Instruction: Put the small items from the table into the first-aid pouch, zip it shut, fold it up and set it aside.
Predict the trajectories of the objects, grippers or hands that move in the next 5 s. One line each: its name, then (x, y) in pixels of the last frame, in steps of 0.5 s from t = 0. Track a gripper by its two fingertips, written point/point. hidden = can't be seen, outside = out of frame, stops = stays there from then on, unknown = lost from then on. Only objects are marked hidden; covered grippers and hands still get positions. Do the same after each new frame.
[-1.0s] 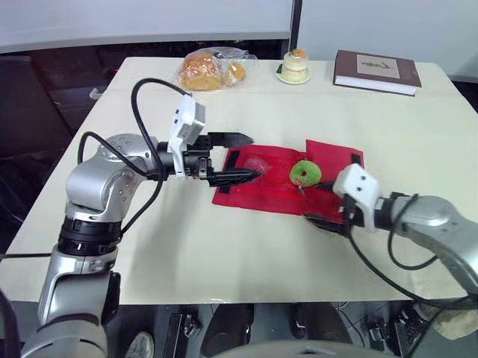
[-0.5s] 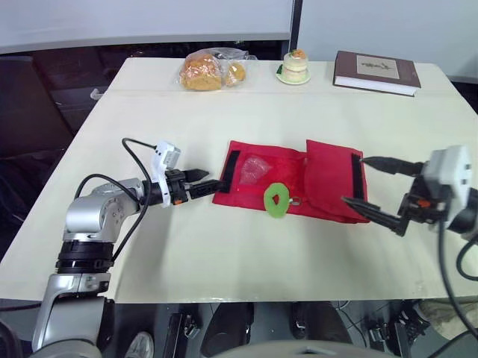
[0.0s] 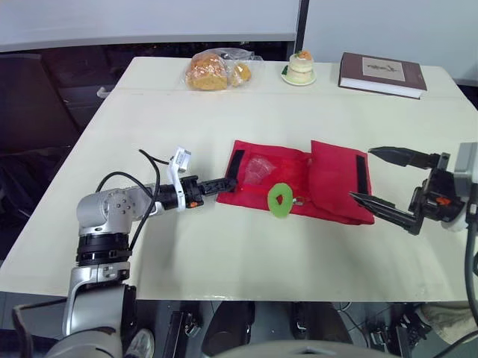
red first-aid pouch: (297, 182) (278, 184) (262, 186) (266, 182) (292, 181) (300, 185) (305, 189) stops
green ring-shaped zipper tag: (280, 200) (263, 204) (250, 207) (255, 207) (273, 212) (275, 216) (279, 220) stops
left gripper: (234, 181)/(237, 184) (215, 183)/(217, 186) (200, 182)/(202, 185) (217, 170)/(219, 172) (283, 165)/(284, 168) (307, 179)/(308, 182) (321, 194)/(322, 197) (325, 189)/(327, 199) (331, 172)/(335, 185) (320, 163)/(321, 185) (304, 156)/(302, 189)
right gripper: (349, 192)/(367, 151) (337, 194)/(354, 155) (322, 193)/(335, 163) (298, 184)/(299, 181) (297, 185)/(298, 183) (336, 194)/(341, 188) (399, 222)/(420, 197) (395, 221)/(421, 193) (391, 217)/(417, 188) (370, 215)/(388, 195) (345, 214)/(353, 205)

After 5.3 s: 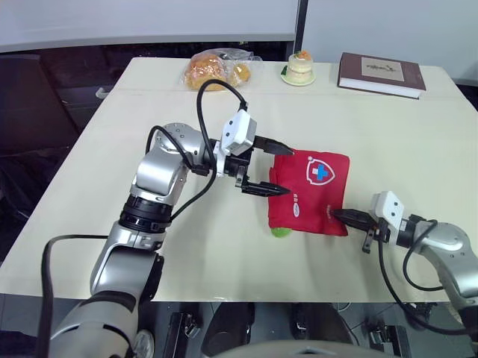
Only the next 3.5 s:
red first-aid pouch: (308, 192) (308, 192) (308, 192) (308, 192) (305, 192) (329, 174) (395, 131) (408, 128)
green ring-shaped zipper tag: (282, 221) (282, 219) (282, 218) (283, 217) (278, 219) (300, 191) (361, 124) (374, 113)
left gripper: (294, 152)/(291, 192) (289, 152)/(287, 191) (284, 152)/(284, 189) (269, 160)/(273, 195) (260, 156)/(264, 191) (263, 146)/(268, 181) (267, 124)/(278, 159) (260, 130)/(275, 161)
right gripper: (330, 214)/(332, 211) (326, 190)/(328, 187) (322, 166)/(323, 163) (330, 181)/(337, 175) (327, 199)/(338, 191) (343, 187)/(350, 183) (397, 138)/(406, 136) (388, 142)/(396, 142)

